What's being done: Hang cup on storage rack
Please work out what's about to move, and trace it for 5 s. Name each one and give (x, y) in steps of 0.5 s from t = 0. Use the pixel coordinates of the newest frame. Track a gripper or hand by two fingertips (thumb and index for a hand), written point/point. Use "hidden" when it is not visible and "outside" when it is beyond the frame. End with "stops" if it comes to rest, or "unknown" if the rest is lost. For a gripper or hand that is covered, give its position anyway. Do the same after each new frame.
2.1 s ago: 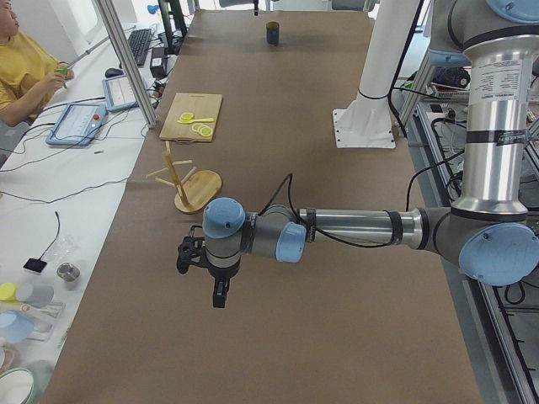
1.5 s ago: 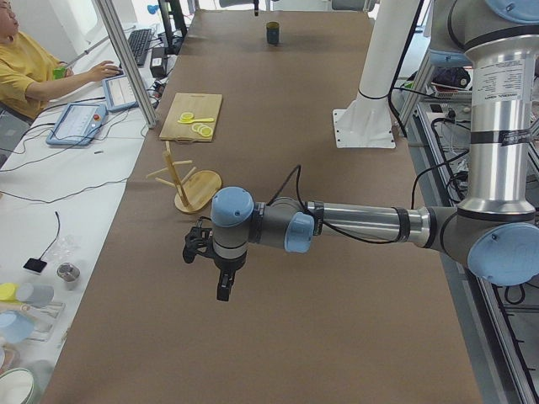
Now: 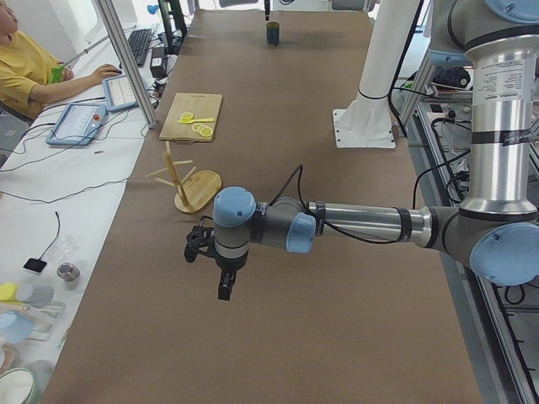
dark blue cup with yellow interior: (273, 33) (273, 33) (269, 36) (264, 40) (260, 47) (262, 88) (267, 100) (272, 110) (275, 116) stops
hand on the right: (66, 73)/(71, 77) (66, 72)/(70, 77) (64, 68)/(69, 72) (62, 62)/(68, 65) (66, 55)/(73, 57) (130, 31)/(140, 30) (133, 32)/(144, 31) stops
robot's left gripper: (226, 295)/(234, 266) (225, 293)/(233, 264) (225, 293)/(232, 264) (225, 294)/(233, 264) (225, 295)/(233, 265) (226, 295)/(234, 266) (224, 292)/(233, 262) (224, 286)/(233, 257) (227, 262)/(242, 237) (231, 246)/(248, 224) (236, 187)/(255, 172)
robot's right gripper: (266, 20)/(266, 13) (271, 29)/(269, 23) (270, 30)/(270, 28) (262, 30)/(262, 29) (254, 49)/(254, 49) (255, 85)/(255, 84) (265, 107)/(265, 106) (269, 112)/(268, 110) (268, 101)/(262, 94) (259, 80)/(253, 71) (253, 68)/(249, 59)

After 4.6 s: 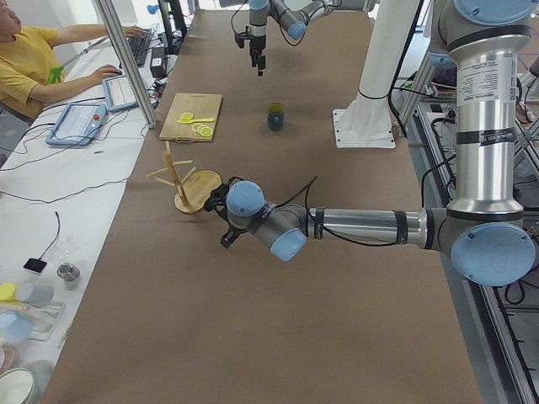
dark blue cup with yellow interior: (275, 116) (275, 116) (275, 116) (275, 116) (275, 116) (275, 116) (275, 115) (265, 114) (237, 117) (209, 120) (192, 121)
hand on the right: (135, 35)/(145, 33) (133, 35)/(142, 34) (131, 37)/(140, 37) (128, 44)/(137, 44) (127, 48)/(135, 49) (128, 47)/(136, 48) (128, 47)/(136, 48) (129, 46)/(138, 46) (131, 41)/(141, 41) (134, 36)/(145, 36) (132, 39)/(142, 39)
robot's left gripper: (231, 237)/(249, 216) (240, 175)/(259, 162) (259, 142)/(277, 132) (268, 136)/(286, 131) (267, 135)/(285, 133) (265, 130)/(282, 128) (269, 129)/(279, 127) (270, 128)/(274, 126) (248, 135)/(250, 131) (226, 126)/(226, 121) (205, 112)/(202, 108)
robot's right gripper: (257, 77)/(252, 68) (253, 65)/(248, 57) (250, 57)/(246, 48) (249, 53)/(246, 45) stops

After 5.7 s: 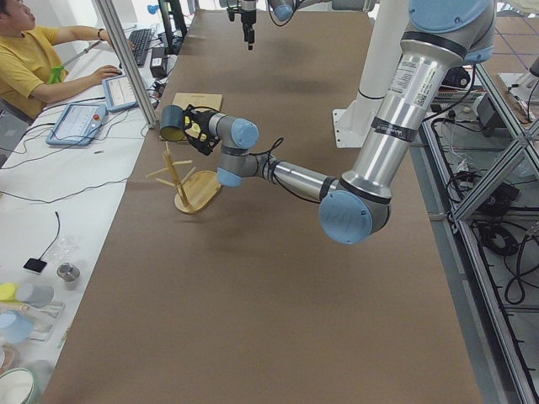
dark blue cup with yellow interior: (173, 123) (173, 131) (175, 137) (176, 142) (177, 146) (173, 147) stops
hand on the left: (112, 70)/(120, 69) (112, 70)/(120, 69) (112, 70)/(120, 69) (112, 70)/(120, 69) (112, 70)/(120, 69) (112, 69)/(119, 69) (111, 69)/(119, 68) (111, 68)/(117, 67) (110, 68)/(116, 66) (86, 64)/(92, 65) (72, 67)/(79, 70)
hand on the right: (126, 47)/(135, 49) (126, 48)/(135, 49) (113, 53)/(121, 54) (92, 60)/(99, 63) (72, 67)/(79, 70) (72, 67)/(79, 70) (72, 67)/(79, 70) (72, 68)/(79, 70) (72, 69)/(78, 71) (67, 74)/(72, 76) (63, 77)/(67, 81)
robot's left gripper: (187, 117)/(184, 114) (188, 123)/(184, 120) (190, 131)/(186, 128) (192, 137)/(188, 135) (193, 137)/(189, 136) (196, 139)/(187, 135) (203, 144)/(182, 134) (207, 176)/(189, 159) (203, 231)/(196, 203) (195, 289)/(202, 258) (209, 299)/(217, 270)
robot's right gripper: (248, 51)/(245, 43) (248, 51)/(245, 43) (248, 51)/(245, 43) (248, 51)/(245, 43) (248, 51)/(245, 43) (248, 51)/(245, 43) (248, 51)/(245, 43) (248, 51)/(245, 42) (245, 41)/(243, 32) (249, 18)/(247, 9) (257, 8)/outside

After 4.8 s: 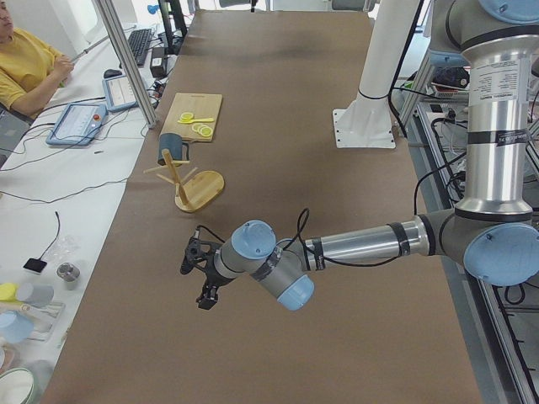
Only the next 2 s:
hand on the left: (67, 61)/(73, 65) (77, 73)/(84, 76) (84, 81)/(91, 83) stops
robot's left gripper: (201, 300)/(209, 270) (223, 291)/(230, 262) (245, 288)/(249, 259) (246, 279)/(250, 249) (244, 279)/(248, 249)

